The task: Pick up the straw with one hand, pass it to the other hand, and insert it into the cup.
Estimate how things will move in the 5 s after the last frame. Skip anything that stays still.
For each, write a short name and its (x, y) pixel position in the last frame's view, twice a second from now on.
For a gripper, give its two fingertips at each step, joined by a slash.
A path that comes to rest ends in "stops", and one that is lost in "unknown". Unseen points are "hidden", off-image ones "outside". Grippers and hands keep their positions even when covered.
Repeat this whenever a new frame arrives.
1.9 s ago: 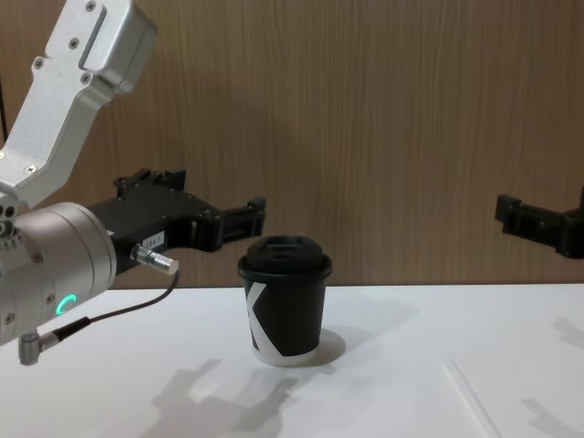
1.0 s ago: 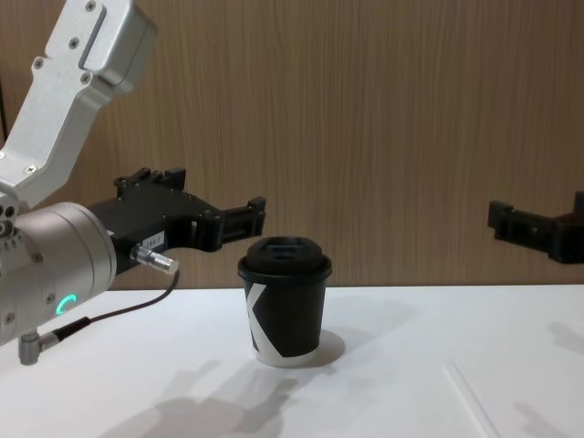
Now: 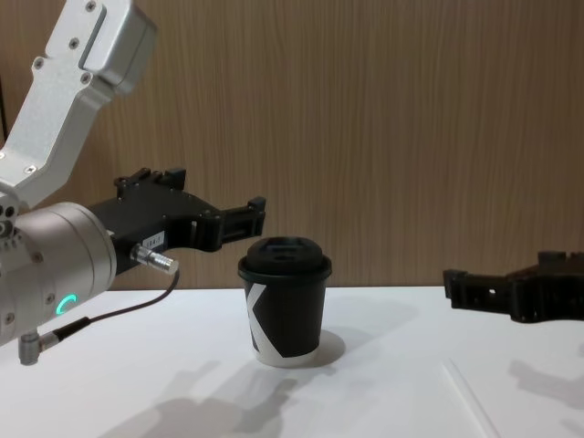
right gripper: (450, 285)/(544, 265) (439, 294)/(529, 273) (427, 326)/(515, 304) (431, 377)/(517, 345) (435, 413)/(521, 379) (443, 432)/(531, 409) (448, 436)/(537, 425) (450, 436)/(540, 433) (452, 436)/(541, 436) (454, 436)/(542, 436) (459, 436)/(541, 436)

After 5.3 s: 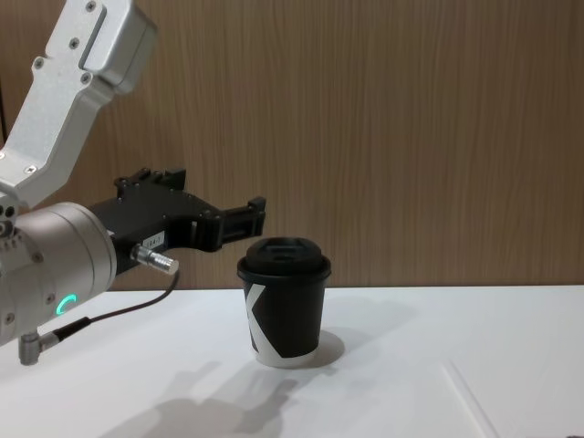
white straw: (478, 412) (457, 416) (435, 419) (439, 416) (488, 379) (533, 302) (545, 208) (521, 128) (496, 93) (479, 79) (462, 65)
right gripper: (465, 436)/(538, 436) (483, 436)/(527, 436) (500, 436)/(516, 436) (513, 436)/(523, 436) (550, 420)/(560, 415) (575, 353)/(579, 347) (582, 272)/(582, 266) (569, 191)/(575, 186) (545, 150)/(555, 144) (523, 133)/(533, 127) (501, 116)/(511, 109)

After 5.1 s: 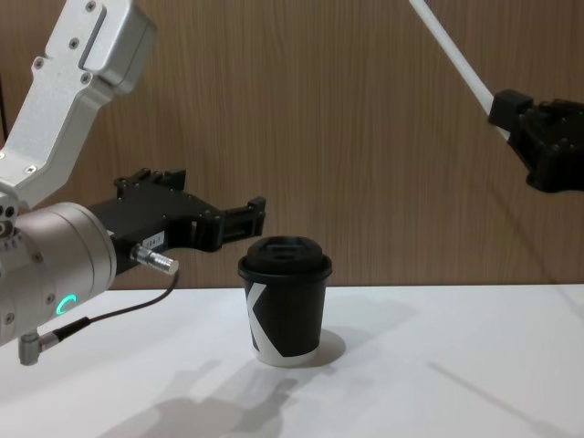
left gripper: (259, 215)/(179, 183) (269, 208)/(190, 177) (294, 174)/(217, 154) (318, 109)/(245, 117) (336, 54)/(270, 93) (362, 16)/(300, 78) (396, 6)/(334, 75) (428, 1)/(367, 69) (455, 0)/(395, 65) (461, 0)/(395, 69) (464, 8)/(396, 77)

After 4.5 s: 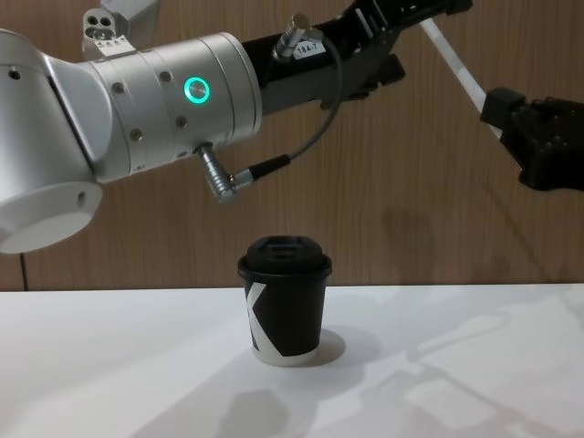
white straw: (454, 60) (454, 60) (446, 67) (440, 73) (437, 79) (431, 84) (425, 89) (391, 84) (356, 79) (323, 75) (304, 81)
left gripper: (461, 0)/(395, 69) (464, 8)/(396, 77) (451, 26)/(409, 68) (439, 42)/(420, 59) (432, 48)/(422, 56) (428, 50)/(417, 58) (423, 53)/(413, 59) (395, 55)/(384, 59) (367, 57)/(354, 59) (339, 60)/(324, 61) (321, 72)/(305, 72)
right gripper: (488, 110)/(498, 104) (488, 110)/(498, 104) (488, 110)/(498, 104) (488, 110)/(498, 104) (485, 111)/(500, 103) (468, 113)/(510, 98) (452, 115)/(519, 92) (449, 116)/(522, 92) (447, 118)/(524, 91) stops

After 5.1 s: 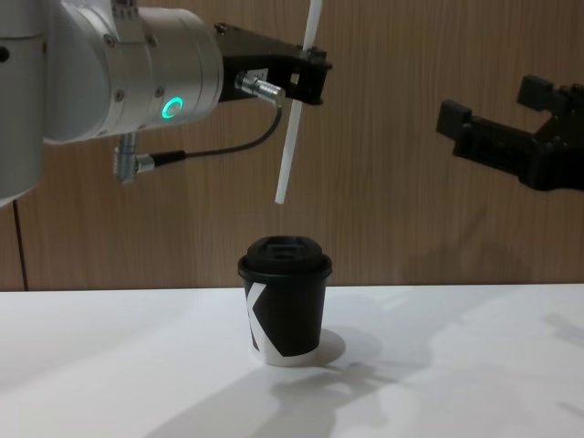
white straw: (300, 83) (302, 96) (310, 112) (316, 126) (319, 135) (319, 141) (318, 150) (315, 157) (312, 166) (309, 178) (304, 190)
left gripper: (318, 75)/(302, 75) (318, 95)/(303, 94) (323, 117)/(309, 115) (328, 136)/(313, 133) (330, 146)/(315, 143) (331, 151)/(316, 148) (330, 161)/(315, 157) (327, 167)/(313, 163) (325, 174)/(311, 170) (323, 183)/(308, 180) (318, 194)/(304, 190)

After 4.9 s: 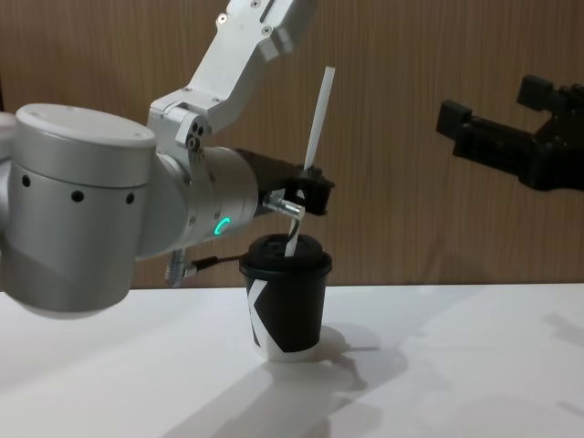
white straw: (306, 185) (299, 210) (293, 230) (293, 236) (293, 242) (293, 247) stops
left gripper: (319, 190)/(305, 186) (313, 211)/(299, 207) (312, 224)/(293, 219) (331, 206)/(289, 195) (351, 188)/(286, 171) (361, 169)/(278, 148) (337, 150)/(252, 128) (313, 131)/(227, 109) (298, 124)/(211, 102) (289, 126)/(202, 103) (284, 127)/(197, 104)

